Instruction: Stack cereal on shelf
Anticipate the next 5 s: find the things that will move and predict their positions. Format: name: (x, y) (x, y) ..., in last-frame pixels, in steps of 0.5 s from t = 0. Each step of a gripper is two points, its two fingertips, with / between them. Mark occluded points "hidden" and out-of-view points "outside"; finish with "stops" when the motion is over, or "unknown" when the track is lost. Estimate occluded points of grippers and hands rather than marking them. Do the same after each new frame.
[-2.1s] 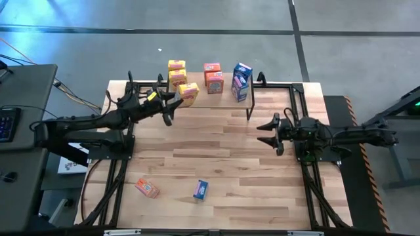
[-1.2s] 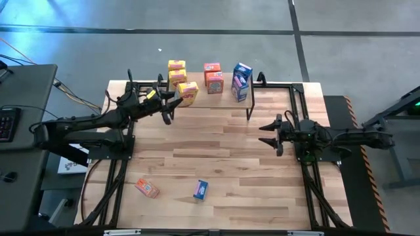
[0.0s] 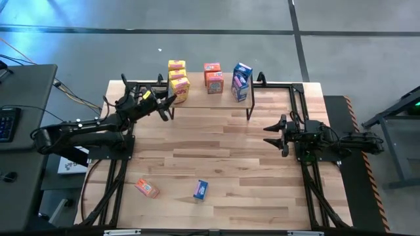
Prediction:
robot's left gripper: (174, 90)/(177, 95) (174, 91)/(177, 96) (177, 93)/(180, 98) (177, 90)/(181, 95) (177, 90)/(180, 95) (177, 91)/(181, 97) (176, 90)/(181, 97) (173, 90)/(179, 97) (167, 92)/(173, 99) (172, 104)/(176, 113) (179, 102)/(184, 111)

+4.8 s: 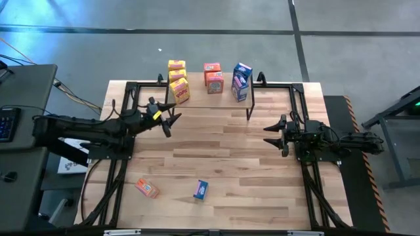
robot's left gripper: (177, 104)/(181, 113) (180, 101)/(186, 109) (177, 96)/(184, 103) (178, 99)/(184, 107) (183, 102)/(189, 111) (185, 97)/(190, 107) (172, 94)/(177, 104) (165, 95)/(170, 105) stops
robot's right gripper: (263, 139)/(263, 130) (263, 139)/(263, 130) (263, 139)/(263, 130) (263, 139)/(263, 130) (263, 139)/(263, 130) (263, 139)/(263, 130) (263, 137)/(263, 127) (276, 120)/(277, 109) (272, 108)/(275, 97) (241, 108)/(246, 98) (231, 107)/(236, 100)

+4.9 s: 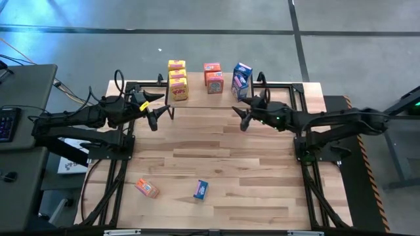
robot's right gripper: (232, 107)/(238, 98) (229, 103)/(236, 97) (231, 100)/(239, 94) (234, 97)/(241, 91) (235, 96)/(242, 91) (228, 106)/(235, 98) (219, 125)/(221, 115) (219, 133)/(219, 121) (219, 144)/(217, 132) (215, 157)/(211, 145) (209, 165)/(203, 152)

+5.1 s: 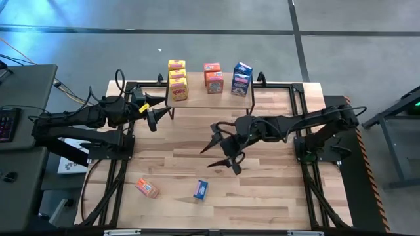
robot's right gripper: (208, 167)/(201, 154) (207, 175)/(200, 163) (208, 176)/(201, 164) (211, 178)/(203, 162) (204, 182)/(197, 167) (207, 189)/(199, 175) (209, 195)/(199, 182) (208, 193)/(197, 181) (206, 194)/(195, 183) (207, 192)/(196, 181) (208, 191)/(198, 181)

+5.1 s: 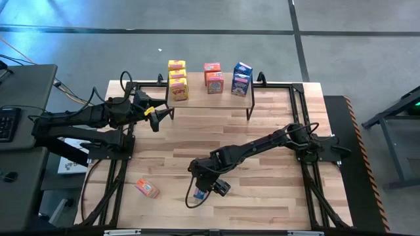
blue cereal box: (201, 190) (202, 191) (202, 190) (202, 169) (203, 149) (206, 124) (222, 100) (235, 93) (239, 93) stops
robot's right gripper: (208, 191)/(198, 181) (207, 190)/(199, 183) (207, 188)/(201, 181) (204, 180)/(198, 171) (206, 157)/(201, 149) (210, 123)/(207, 114) (227, 99)/(228, 89) (242, 95)/(245, 86) stops

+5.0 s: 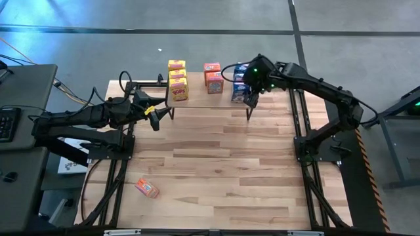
robot's left gripper: (166, 99)/(171, 107) (166, 99)/(171, 107) (166, 99)/(171, 107) (166, 99)/(171, 107) (166, 99)/(171, 107) (166, 99)/(171, 107) (166, 99)/(171, 107) (166, 99)/(171, 107) (166, 99)/(172, 107) (173, 116)/(173, 127) (170, 131)/(167, 143)
robot's right gripper: (243, 94)/(247, 86) (244, 93)/(248, 86) (244, 94)/(248, 85) (245, 94)/(250, 83) (246, 95)/(253, 83) (253, 92)/(260, 80) (257, 101)/(263, 89) (258, 112)/(266, 99) (257, 120)/(266, 107) (257, 125)/(265, 112) (257, 125)/(265, 113)

